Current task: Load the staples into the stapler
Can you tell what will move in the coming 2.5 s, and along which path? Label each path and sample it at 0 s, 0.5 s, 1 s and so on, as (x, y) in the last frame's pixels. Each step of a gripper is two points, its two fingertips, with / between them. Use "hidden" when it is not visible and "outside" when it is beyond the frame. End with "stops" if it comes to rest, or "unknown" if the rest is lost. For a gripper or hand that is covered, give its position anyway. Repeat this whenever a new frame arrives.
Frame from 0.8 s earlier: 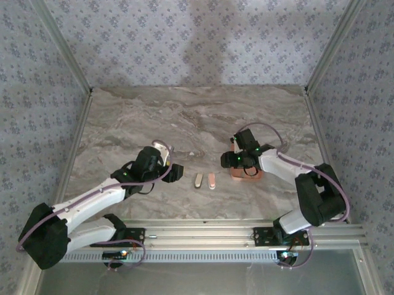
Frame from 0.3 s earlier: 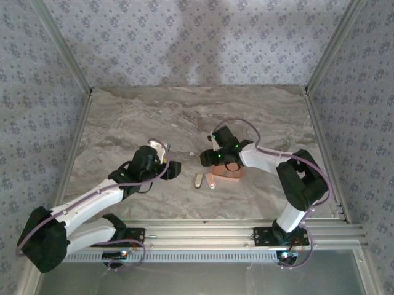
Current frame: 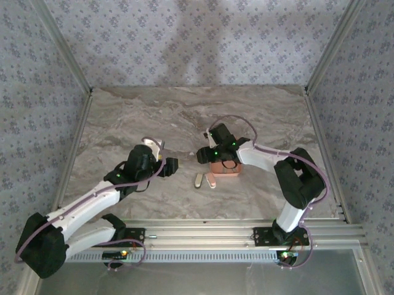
robot's left gripper: (160, 157)/(176, 160) (132, 146)/(155, 147) (113, 146)/(138, 145) (113, 152)/(136, 151) (108, 143)/(128, 140) (113, 142)/(133, 140)
robot's right gripper: (200, 157)/(210, 156) (217, 137)/(230, 134) (240, 137)/(262, 132) (262, 145)/(283, 145) (262, 141)/(283, 141) (262, 140)/(283, 141)

